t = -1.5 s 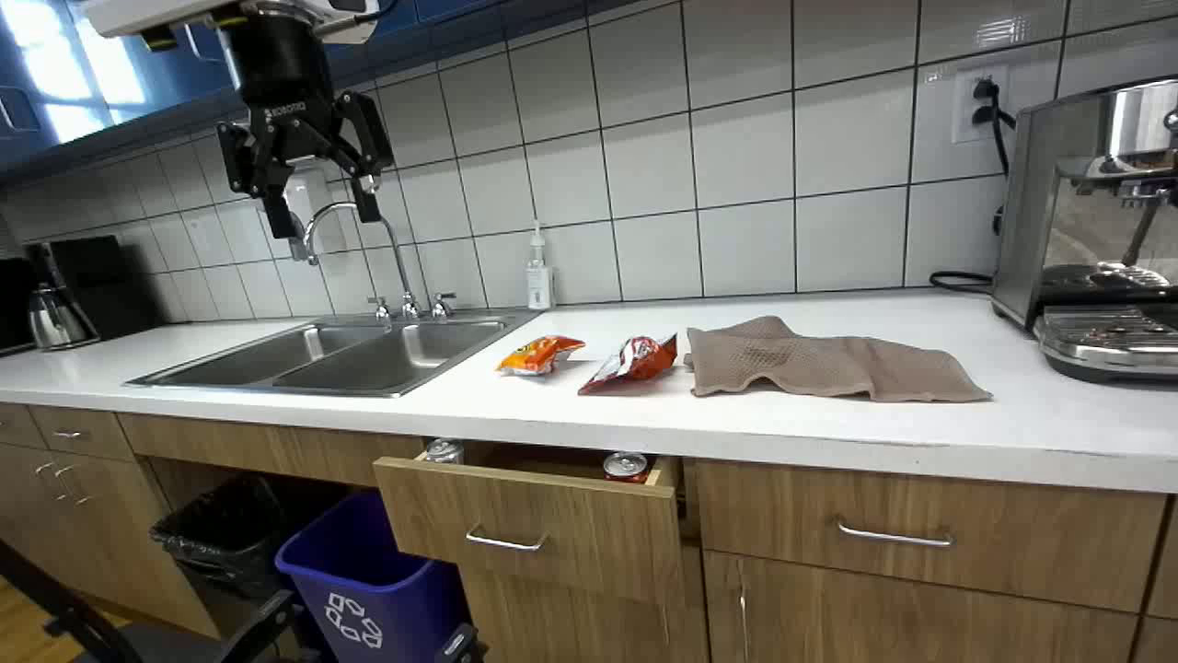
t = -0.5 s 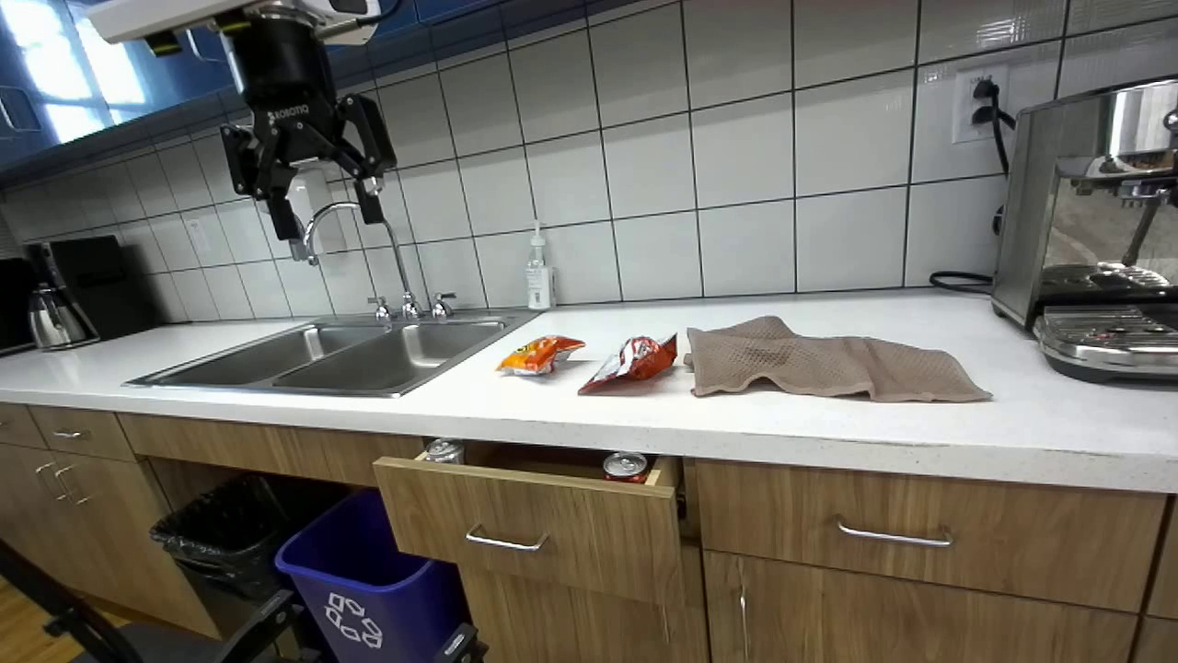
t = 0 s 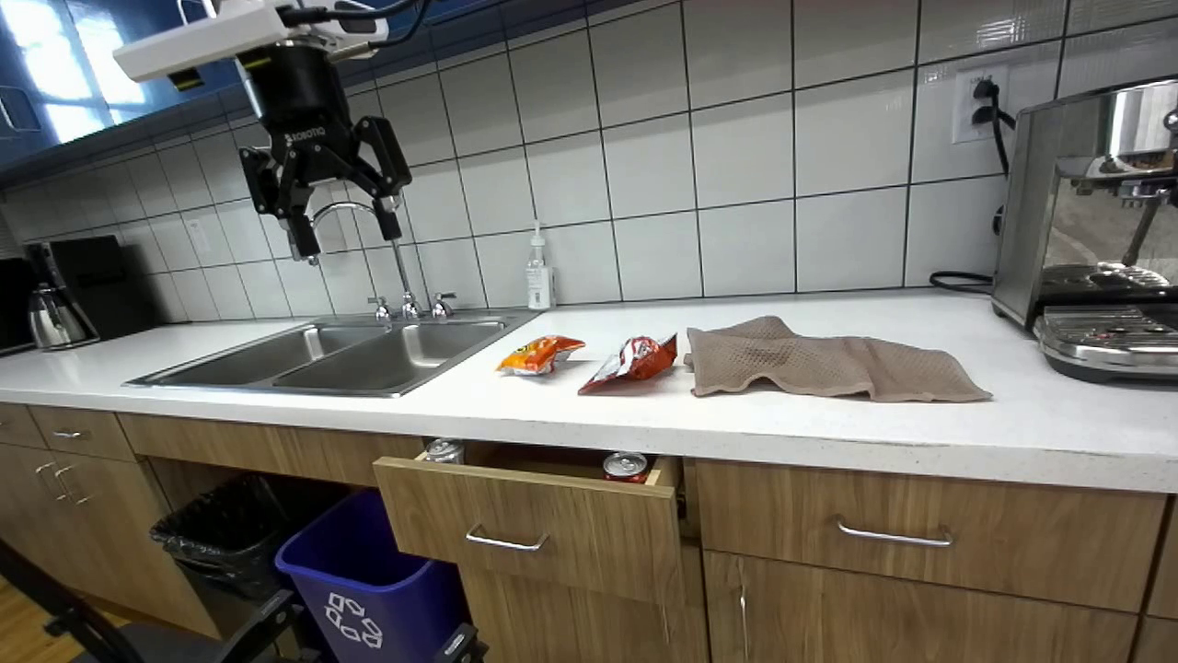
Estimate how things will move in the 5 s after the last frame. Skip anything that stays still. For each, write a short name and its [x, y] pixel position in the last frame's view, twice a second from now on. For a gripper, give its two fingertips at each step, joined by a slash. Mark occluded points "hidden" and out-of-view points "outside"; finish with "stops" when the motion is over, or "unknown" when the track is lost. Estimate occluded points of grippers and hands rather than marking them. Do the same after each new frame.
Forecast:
gripper: [395, 238]/[317, 254] [418, 265]/[343, 279] [433, 300]/[359, 312] [454, 335]/[380, 347] [481, 362]/[408, 377] [503, 397]/[432, 411] [512, 426]/[444, 437] [512, 427]/[444, 438] [514, 429]/[446, 440] [527, 443]/[462, 450] [535, 454]/[470, 460]

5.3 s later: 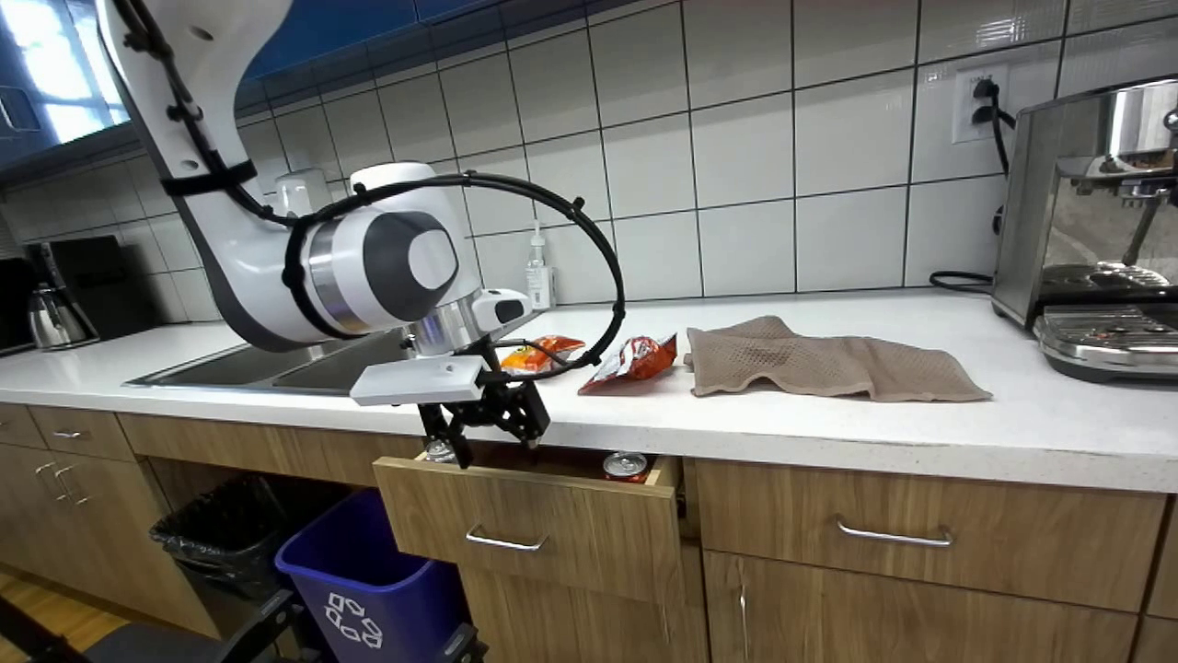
wooden drawer: [530, 516] [530, 516] [530, 516] [530, 516] [530, 516] [529, 517] [526, 520] [522, 527] [511, 538] [503, 547] [499, 552]
silver soda can: [445, 468] [445, 468] [445, 468] [445, 468] [445, 468] [445, 469] [440, 472] [432, 479] [414, 494] [401, 504] [394, 510]
red soda can: [628, 484] [628, 484] [628, 484] [628, 484] [628, 484] [627, 485] [623, 490] [618, 499] [607, 518] [598, 532] [593, 541]
gripper: [531, 461]/[468, 465] [535, 462]/[474, 464] [542, 466]/[484, 466] [550, 462]/[493, 461] [548, 471]/[492, 469] [547, 471]/[491, 470] [544, 478]/[486, 476] [536, 489]/[478, 486] [520, 513]/[459, 509] [499, 541]/[435, 538] [498, 542]/[433, 540]

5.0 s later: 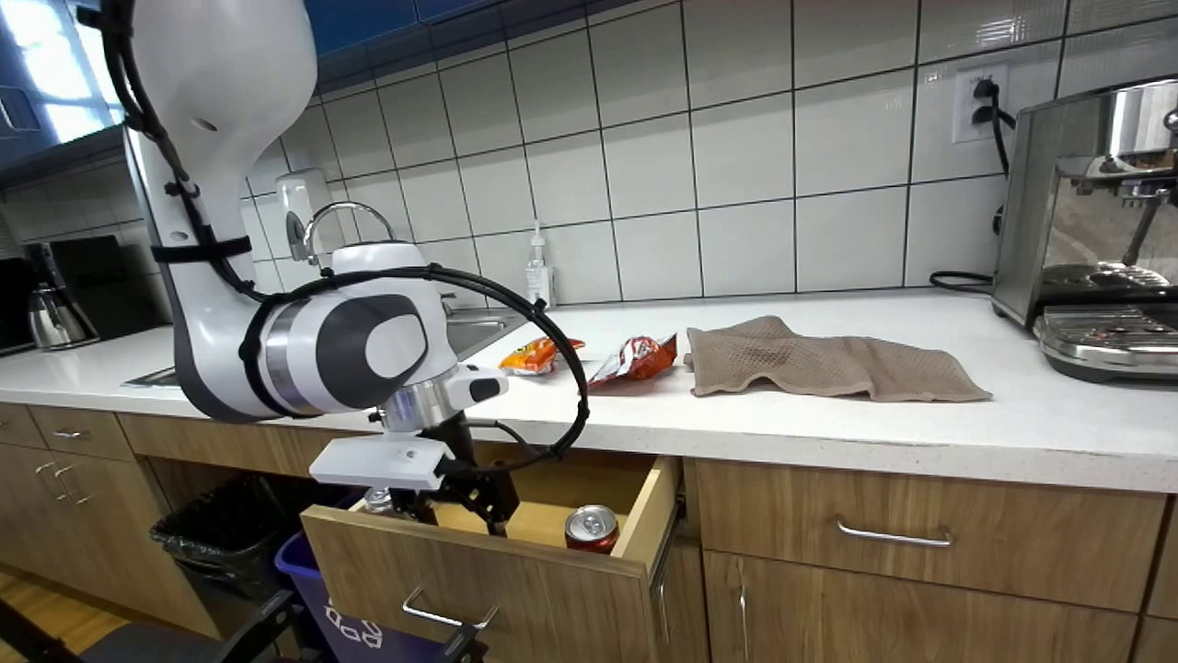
gripper: [498, 542]/[433, 540] [499, 537]/[434, 534] [502, 521]/[438, 520] [503, 498]/[440, 497] [506, 459]/[443, 462] [513, 418]/[449, 428] [513, 389]/[450, 401] [530, 359]/[470, 371] [544, 334]/[489, 347] [548, 306]/[496, 320] [554, 297]/[505, 307]

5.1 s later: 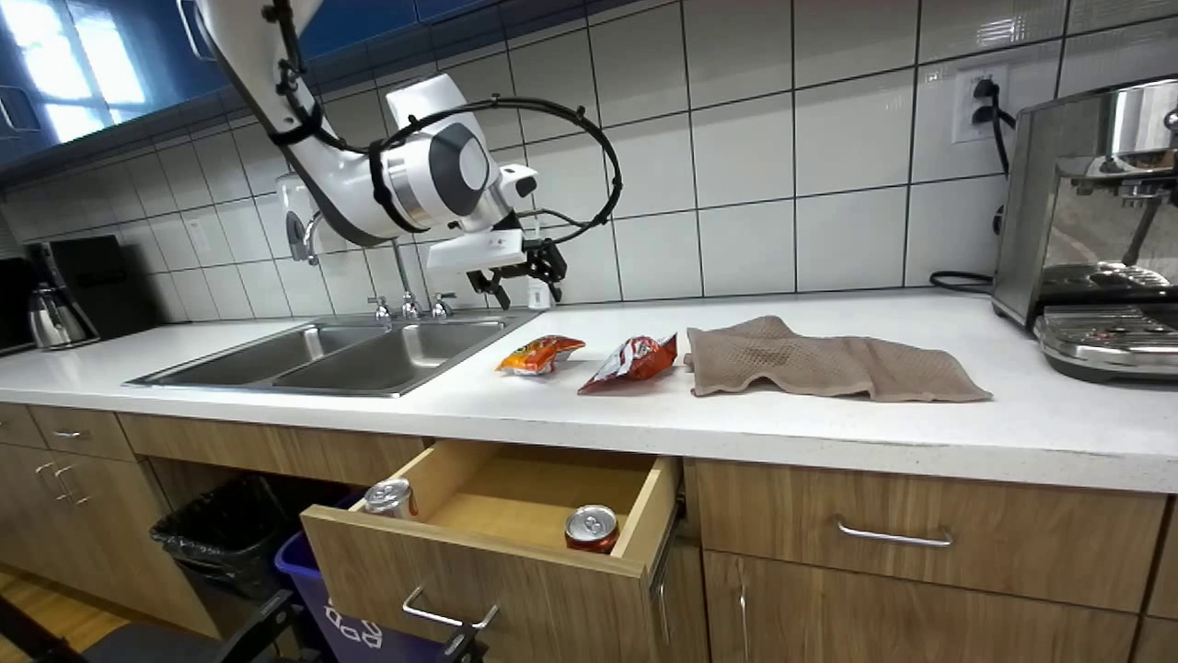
gripper: [556, 297]/[508, 307] [575, 308]/[529, 316] [582, 322]/[538, 329] [587, 336]/[543, 343] [586, 343]/[542, 350] stops

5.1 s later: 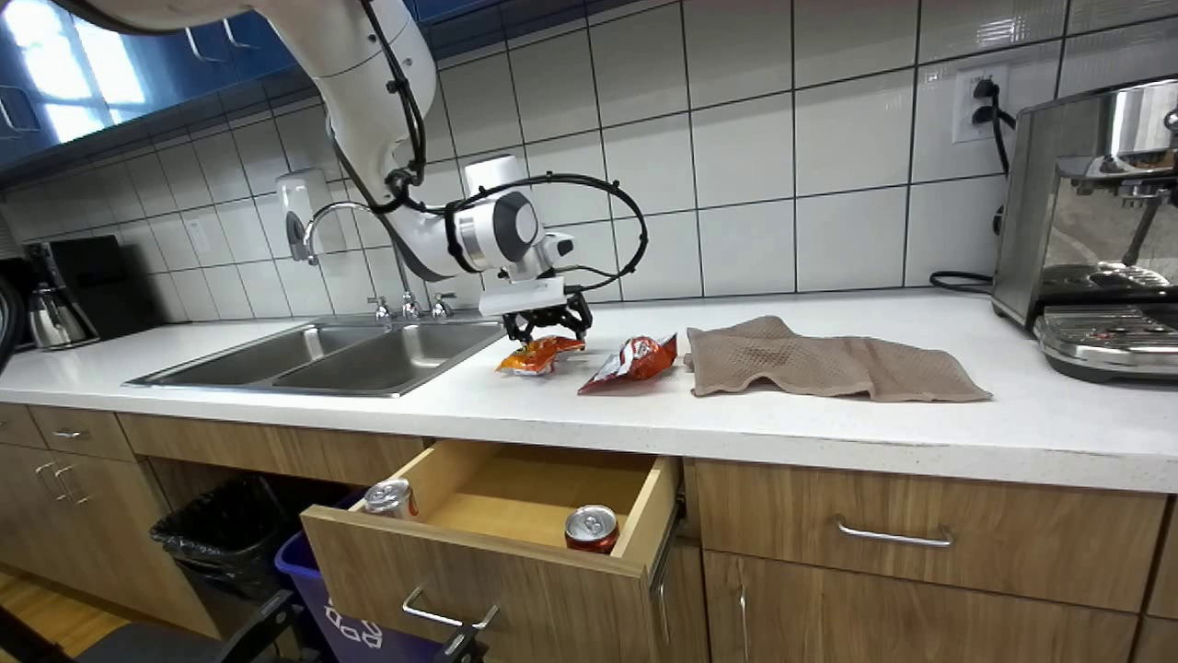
gripper: [581, 347]/[537, 356] [580, 348]/[535, 356] [580, 350]/[535, 358] [580, 350]/[535, 358] [580, 351]/[535, 359] [580, 351]/[535, 360] [580, 351]/[535, 359] [575, 349]/[531, 357] [571, 354]/[526, 360] [567, 357]/[522, 362] [562, 361]/[515, 366]

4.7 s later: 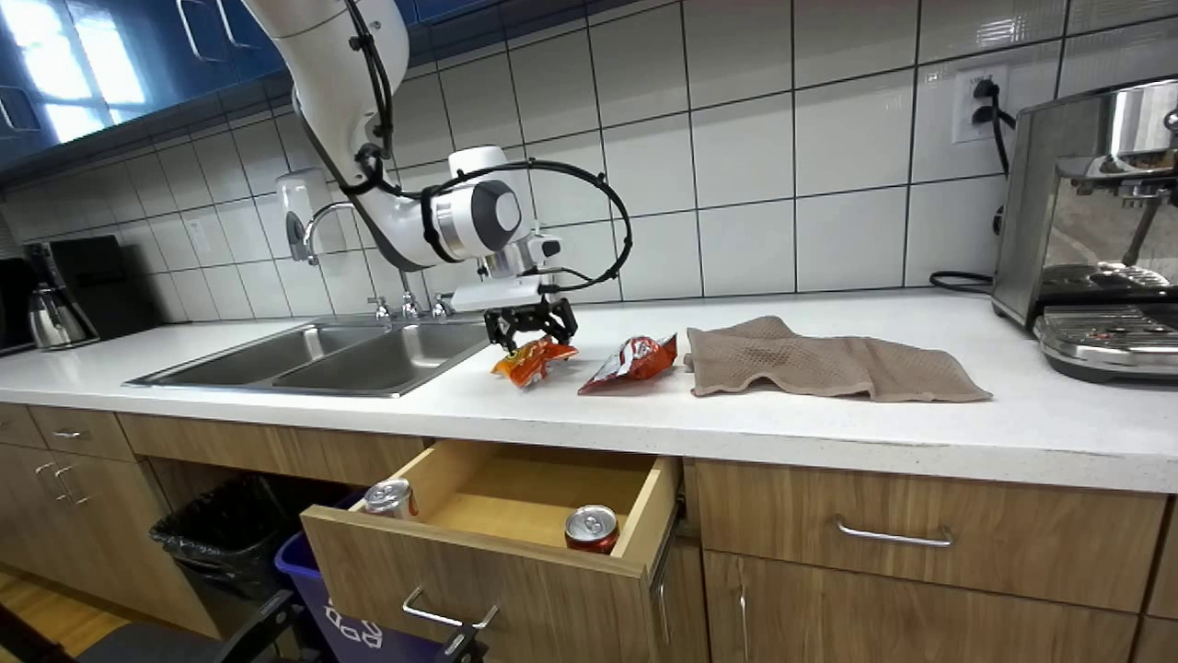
orange snack bag: [532, 361] [523, 368] [514, 376] [506, 384] [501, 391] [497, 433] [497, 512] stops
gripper: [566, 357]/[519, 363] [560, 364]/[513, 369] [554, 374]/[505, 379] [544, 380]/[494, 386] [542, 387]/[489, 392] [534, 396]/[480, 401] [523, 400]/[467, 406] [521, 378]/[464, 384] [536, 352]/[481, 358] [564, 320]/[511, 326] [602, 301]/[552, 305]

